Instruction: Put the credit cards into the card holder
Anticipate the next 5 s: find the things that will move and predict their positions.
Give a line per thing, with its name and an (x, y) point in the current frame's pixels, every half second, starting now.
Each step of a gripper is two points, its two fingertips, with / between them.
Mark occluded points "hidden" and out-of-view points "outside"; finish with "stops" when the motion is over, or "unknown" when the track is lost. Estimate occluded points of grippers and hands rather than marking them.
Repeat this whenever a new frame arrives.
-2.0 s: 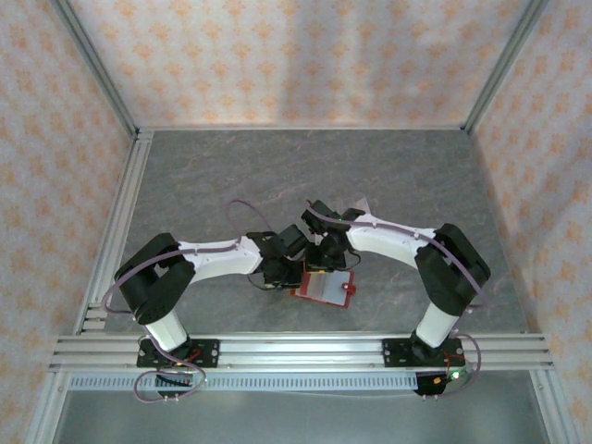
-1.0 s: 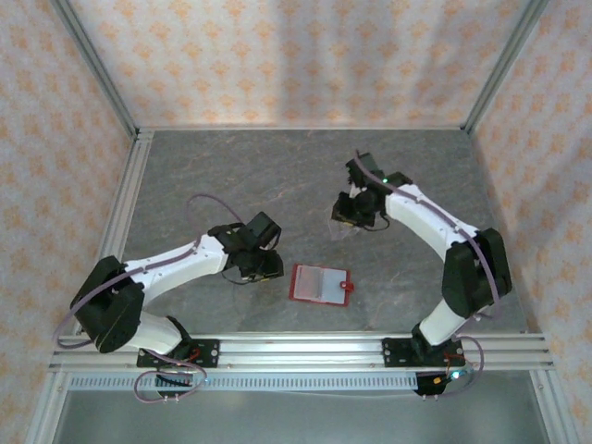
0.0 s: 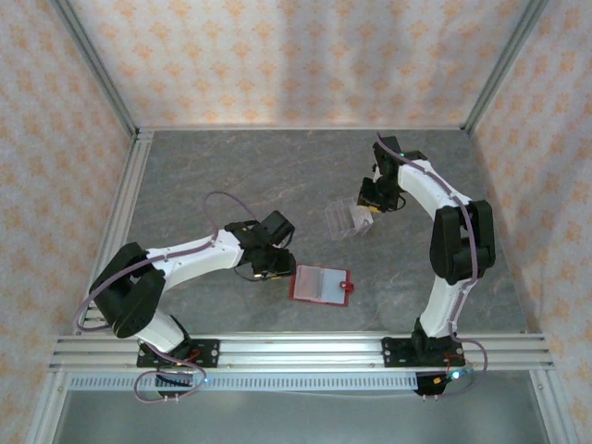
white credit card: (362, 214) (361, 214) (360, 214) (359, 215) (358, 215) (357, 215) (359, 212) (360, 207) (361, 203) (341, 230) (338, 262)
robot's right gripper: (362, 206)/(370, 209) (364, 207)/(369, 209) (365, 208)/(367, 208) (361, 208)/(370, 210) (357, 211)/(366, 213) (361, 213)/(363, 213) (363, 211)/(365, 211) (364, 210)/(364, 210) (364, 201)/(365, 201) (345, 230)/(345, 230) (343, 261)/(343, 261)

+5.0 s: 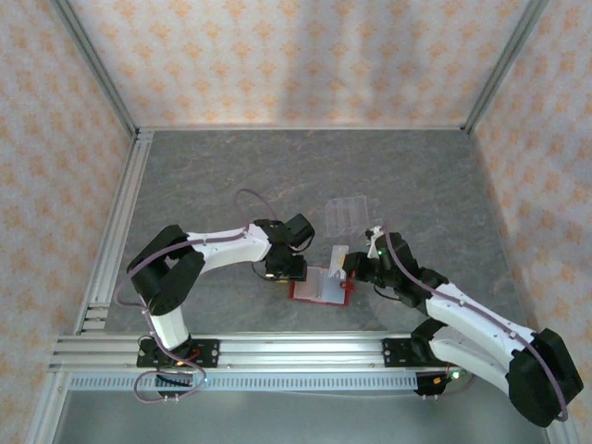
white credit card: (338, 262) (332, 267) (329, 269) (329, 271) (329, 271) (329, 272) (327, 269) (328, 271) (327, 269) stops
robot's right gripper: (343, 261)/(343, 261) (337, 267)/(338, 267) (333, 270)/(333, 270) (334, 271)/(334, 271) (334, 269)/(334, 269) (333, 271)/(333, 271) (332, 268)/(333, 268) (333, 270)/(333, 270) (331, 269)/(331, 269) stops

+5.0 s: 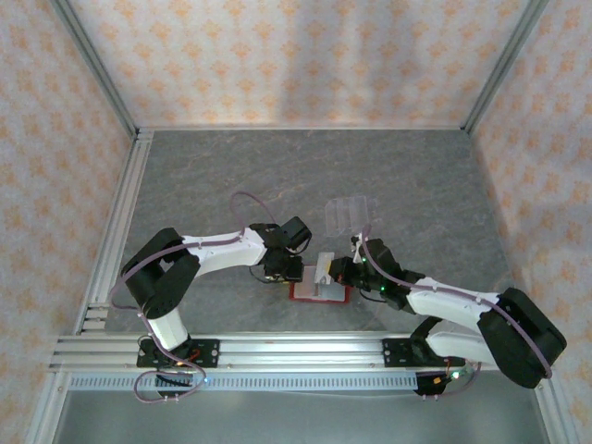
white credit card: (324, 268) (323, 275) (321, 282) (319, 284) (314, 285) (309, 284) stops
robot's left gripper: (290, 279)/(297, 280) (290, 279)/(297, 280) (290, 279)/(297, 280) (290, 279)/(297, 280) (289, 280)/(296, 280) (288, 281)/(294, 281) (275, 278)/(282, 277) (282, 283)/(286, 282) (285, 287)/(289, 287) stops
robot's right gripper: (329, 267)/(329, 267) (328, 272)/(328, 272) (328, 281)/(328, 281) (326, 285)/(326, 285) (321, 283)/(321, 283) (316, 283)/(316, 283) (316, 280)/(324, 282) (321, 280)/(322, 280) (325, 284)/(325, 284) (318, 280)/(318, 280) (321, 261)/(327, 262)

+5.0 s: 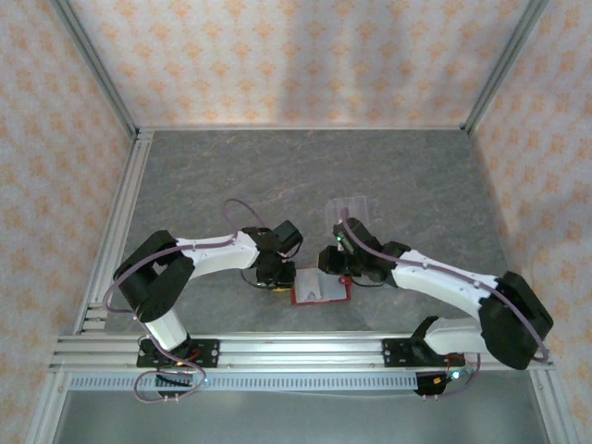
robot's left gripper: (285, 288)/(289, 287) (285, 288)/(289, 287) (285, 288)/(289, 287) (286, 287)/(290, 287) (288, 287)/(291, 287) (288, 287)/(291, 286) (262, 284)/(266, 284) (253, 275)/(258, 274) (285, 264)/(290, 264) (298, 270)/(302, 270) (296, 278)/(300, 277)
robot's right gripper: (321, 262)/(327, 263) (335, 273)/(352, 272) (337, 278)/(353, 276) (349, 277)/(349, 276) (336, 267)/(336, 267) (303, 267)/(304, 267) (291, 276)/(296, 277) (291, 244)/(300, 246) (316, 275)/(317, 275) (311, 280)/(316, 281) (311, 281)/(313, 281)

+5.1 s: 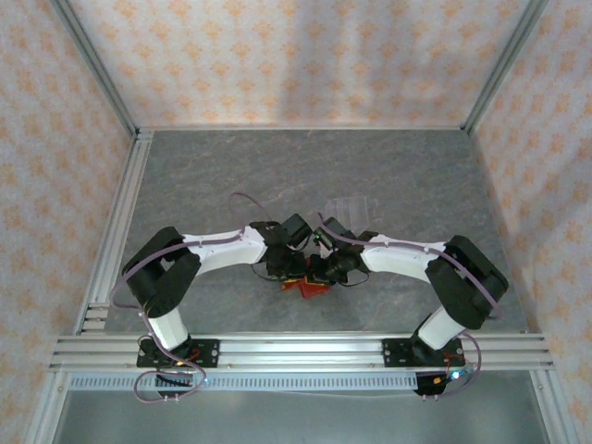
red card holder: (313, 278) (313, 277) (313, 275) (316, 273) (333, 269) (350, 264) (346, 265) (327, 268) stops
robot's left gripper: (296, 279)/(299, 278) (293, 283)/(296, 283) (293, 283)/(296, 283) (293, 283)/(296, 283) (291, 281)/(294, 281) (269, 265)/(272, 264) (259, 261)/(262, 260) (275, 255)/(283, 255) (304, 276)/(313, 276) (301, 280)/(310, 281) (300, 281)/(309, 282)
robot's right gripper: (310, 281)/(313, 281) (317, 262)/(328, 265) (311, 269)/(322, 270) (308, 266)/(313, 268) (315, 265)/(317, 265) (365, 249)/(366, 248) (325, 260)/(340, 256) (343, 242)/(355, 243) (343, 264)/(352, 265) stops

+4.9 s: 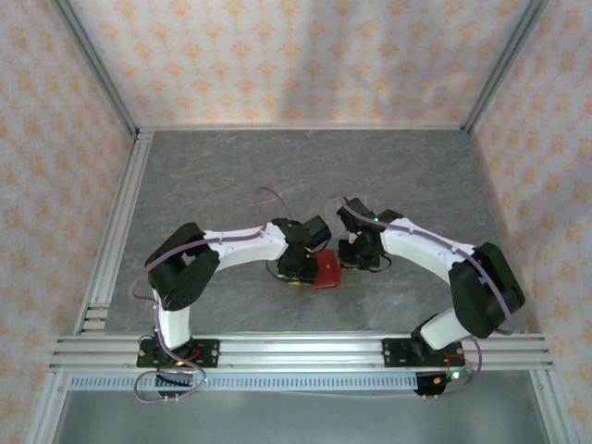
robot's left gripper: (300, 281)/(309, 282) (300, 281)/(309, 282) (300, 282)/(309, 282) (301, 281)/(310, 282) (298, 269)/(309, 268) stops
robot's right gripper: (345, 265)/(350, 266) (343, 266)/(348, 267) (343, 264)/(346, 264) (342, 264)/(342, 264) (333, 265)/(333, 265) (327, 268)/(328, 268) stops

